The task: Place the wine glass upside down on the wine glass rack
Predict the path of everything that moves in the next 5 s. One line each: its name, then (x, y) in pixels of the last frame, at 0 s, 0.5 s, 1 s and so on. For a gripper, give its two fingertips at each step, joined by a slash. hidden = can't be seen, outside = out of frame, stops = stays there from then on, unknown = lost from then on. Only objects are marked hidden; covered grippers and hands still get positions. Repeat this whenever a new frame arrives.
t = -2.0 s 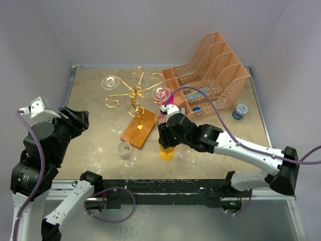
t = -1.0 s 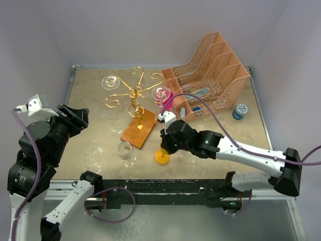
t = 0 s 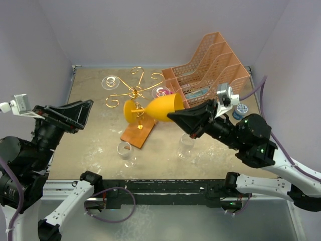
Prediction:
yellow wine glass: (157, 108) (121, 68) (97, 62) (88, 68) (84, 71) (78, 92) (83, 109) (90, 115) (91, 116) (92, 118) (94, 115)
robot's left gripper: (82, 100)/(91, 99) (73, 85)/(75, 81) (68, 76)/(65, 68) (70, 62)/(68, 59) (67, 59)/(67, 59) (58, 75)/(59, 75) (79, 94)/(80, 94) (89, 101)/(90, 101) (91, 102)/(91, 103) (91, 106)/(96, 108) (74, 120)/(83, 121)
robot's right gripper: (166, 112)/(167, 112) (131, 74)/(131, 74) (110, 67)/(110, 67) (105, 79)/(105, 79) (113, 92)/(117, 84) (132, 102)/(139, 96) (116, 98)/(125, 94) (94, 101)/(102, 102) (96, 100)/(100, 102) (93, 99)/(93, 99) (93, 100)/(93, 100)

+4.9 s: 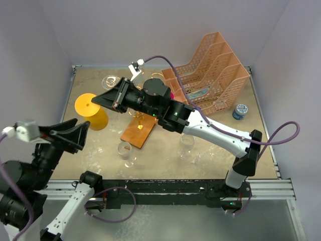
yellow wine glass: (94, 114) (96, 120) (97, 124) (96, 124) (97, 125) (108, 122) (117, 117) (121, 111) (115, 107) (112, 111) (110, 114)
robot's left gripper: (78, 118)/(88, 120) (78, 114)/(80, 109) (74, 117)/(76, 110) (82, 114)/(83, 111) (87, 112)/(87, 112) (97, 109)/(97, 109) (111, 100)/(111, 99) (116, 93)/(116, 93) (107, 89)/(107, 89) (103, 92)/(103, 91) (104, 98)/(104, 98)
robot's right gripper: (93, 100)/(93, 100) (94, 107)/(94, 107) (96, 111)/(96, 111) (95, 110)/(95, 110) (101, 116)/(106, 118) (130, 115)/(135, 115) (144, 119)/(150, 117) (148, 118)/(155, 116) (151, 117)/(158, 116) (151, 119)/(157, 118) (151, 121)/(157, 120)

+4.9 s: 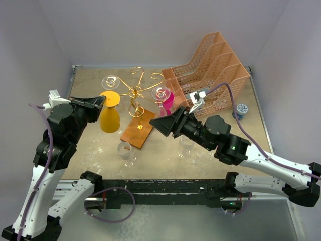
yellow wine glass: (110, 114) (107, 116) (113, 116) (116, 116) stops
clear wine glass: (126, 153) (126, 153) (126, 153) (126, 153) (126, 153) hidden hidden hidden hidden (113, 138) (108, 134)
robot's left gripper: (104, 97)/(104, 97) (105, 102)/(106, 101) (101, 107)/(104, 102) (83, 110)/(87, 105) (60, 114)/(66, 108) (58, 115)/(64, 109) (58, 115)/(64, 109) (58, 115)/(64, 109) (62, 126)/(67, 119) (90, 145)/(92, 137) (97, 139)/(97, 130)
robot's right gripper: (151, 121)/(157, 119) (150, 121)/(157, 120) (151, 124)/(157, 122) (145, 132)/(153, 126) (120, 154)/(128, 144) (117, 156)/(125, 148) (120, 157)/(125, 151) (122, 154)/(123, 153) (120, 148)/(121, 147) (115, 139)/(116, 138) (109, 137)/(110, 136)

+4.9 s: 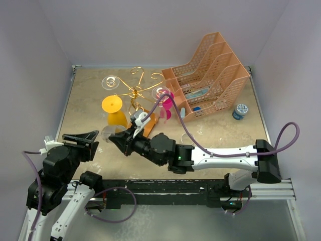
clear wine glass: (108, 134) (106, 135) (103, 135) (88, 133) (83, 135) (96, 133) (110, 128) (117, 126) (119, 127) (122, 130) (128, 133)
robot's left gripper: (97, 141)/(97, 132) (95, 134)/(95, 130) (91, 126)/(91, 126) (74, 124)/(74, 123) (66, 122)/(66, 121) (95, 116)/(96, 116) (115, 110)/(115, 111) (124, 112)/(124, 113) (127, 116)/(128, 117) (128, 119)/(128, 120) (118, 123)/(123, 132)
robot's right gripper: (110, 136)/(111, 135) (108, 138)/(109, 137) (108, 141)/(109, 140) (112, 153)/(122, 140) (133, 152)/(142, 139) (130, 128)/(142, 122) (128, 119)/(140, 118) (130, 106)/(138, 110) (127, 104)/(134, 108) (126, 111)/(126, 111) (126, 119)/(126, 119)

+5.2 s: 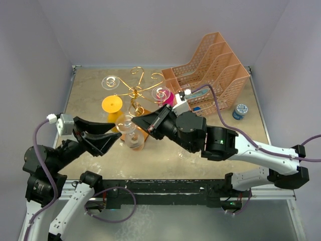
clear wine glass: (132, 134) (149, 126) (152, 110) (142, 112) (134, 115) (137, 117) (142, 117) (145, 117) (141, 119) stops
robot's left gripper: (115, 124)/(120, 131) (110, 114)/(113, 117) (108, 110)/(113, 112) (105, 111)/(110, 112) (101, 112)/(107, 113) (96, 112)/(102, 113) (95, 113)/(101, 113) (94, 112)/(101, 113) (93, 112)/(99, 112) (89, 115)/(97, 114) (87, 118)/(96, 116)
robot's right gripper: (133, 119)/(134, 119) (150, 112)/(150, 112) (154, 95)/(154, 95) (140, 98)/(140, 98) (134, 101)/(134, 101) (137, 104)/(138, 105) (143, 104)/(144, 104) (146, 103)/(147, 104) (148, 101)/(154, 105) (160, 107)/(170, 109) (189, 125)/(201, 126)

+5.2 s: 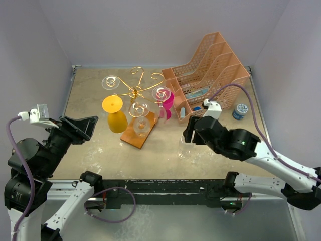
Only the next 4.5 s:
clear wine glass: (186, 146) (186, 146) (186, 146) (185, 145) (192, 136) (199, 122) (206, 109) (213, 99) (213, 95) (210, 94)
robot's left gripper: (87, 118)/(96, 116) (87, 117)/(96, 116) (88, 114)/(97, 112) (85, 107)/(93, 108) (98, 95)/(103, 97) (115, 75)/(114, 75) (135, 68)/(133, 65) (186, 92)/(190, 89) (193, 91)/(199, 86) (188, 83)/(193, 78)
robot's right gripper: (185, 132)/(198, 132) (182, 138)/(192, 137) (178, 140)/(185, 140) (181, 139)/(181, 139) (191, 132)/(191, 132) (208, 119)/(208, 119) (216, 107)/(217, 107) (224, 101)/(224, 101) (229, 96)/(229, 96) (224, 99)/(224, 99)

